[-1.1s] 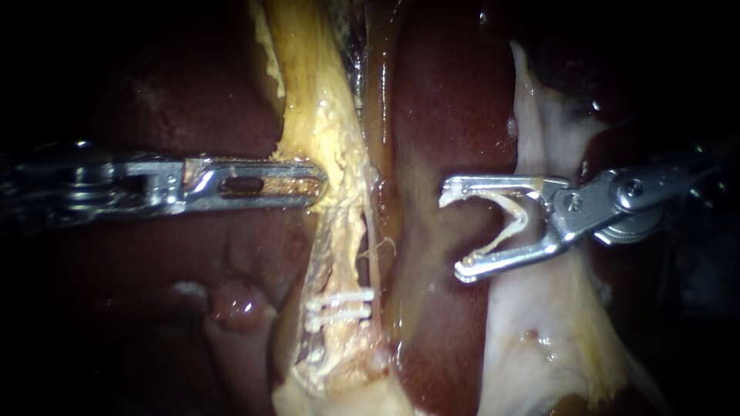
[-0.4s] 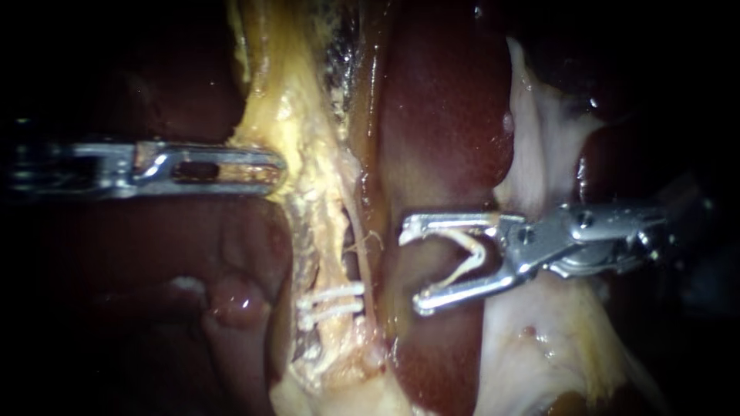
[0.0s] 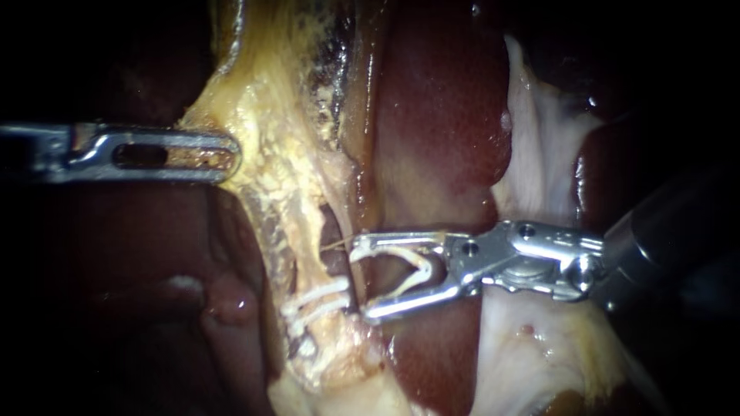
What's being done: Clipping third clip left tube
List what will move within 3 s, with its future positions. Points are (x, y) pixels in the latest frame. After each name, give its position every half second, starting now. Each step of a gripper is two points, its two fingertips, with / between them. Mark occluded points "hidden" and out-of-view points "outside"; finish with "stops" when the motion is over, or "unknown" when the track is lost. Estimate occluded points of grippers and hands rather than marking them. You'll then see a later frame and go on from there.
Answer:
white surgical clip: (395, 272) (366, 272) (345, 270) (313, 281) (308, 292) (303, 287) (289, 267)
left gripper: (239, 157)/(236, 163) (231, 163)/(228, 169) (228, 163)/(224, 169) (225, 161)/(222, 166) (221, 156)/(218, 162) stops
right gripper: (354, 243)/(365, 313) (330, 244)/(337, 310) (314, 245)/(316, 309) (290, 253)/(284, 320) (281, 268)/(283, 329) (268, 272)/(279, 319) (247, 264)/(263, 295)

